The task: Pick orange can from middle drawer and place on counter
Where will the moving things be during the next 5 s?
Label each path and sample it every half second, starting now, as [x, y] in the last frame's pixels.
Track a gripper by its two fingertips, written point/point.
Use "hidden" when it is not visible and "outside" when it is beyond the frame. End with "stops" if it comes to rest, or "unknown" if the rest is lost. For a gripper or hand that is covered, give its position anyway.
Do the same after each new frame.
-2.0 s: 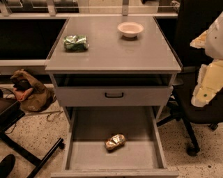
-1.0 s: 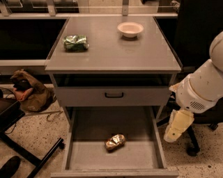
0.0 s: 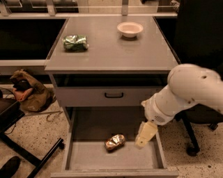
robot gripper with yellow fingers: [138, 146]/[142, 103] [128, 148]/[133, 109] [121, 151]/[128, 114] [114, 153]/[121, 119] [110, 153]/[118, 121] [109, 152]/[118, 121] [110, 150]/[119, 121] [113, 151]/[119, 122] [114, 152]/[117, 123] [114, 153]/[116, 125] [114, 151]/[116, 128]

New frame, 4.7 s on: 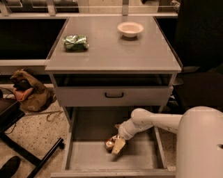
crushed orange can: [115, 142] [114, 142] [113, 141] [110, 138] [104, 133] [107, 128] [110, 124] [111, 117] [111, 111] [112, 104] [113, 83]
robot gripper with yellow fingers: [114, 153]/[115, 126] [113, 150]/[116, 129] [113, 148]/[116, 131] [112, 145]/[114, 131] [108, 140]/[108, 125] [110, 137]/[111, 121] [113, 133]/[114, 117] [114, 126]/[116, 109] [114, 121]/[116, 104] [115, 115]/[117, 97] [116, 95]/[120, 75]

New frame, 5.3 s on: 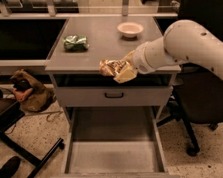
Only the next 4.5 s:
crushed orange can: [114, 68] [114, 65] [116, 54] [120, 55] [125, 56] [128, 57] [128, 57] [128, 57] [129, 56] [131, 55]
robot gripper with yellow fingers: [117, 80]/[122, 60] [117, 77]/[123, 57] [118, 66]/[125, 48] [122, 67]/[129, 50] [126, 67]/[133, 52] [128, 68]/[135, 53] [128, 68]/[135, 53] [128, 68]/[135, 53] [129, 66]/[138, 50] [130, 65]/[142, 47]

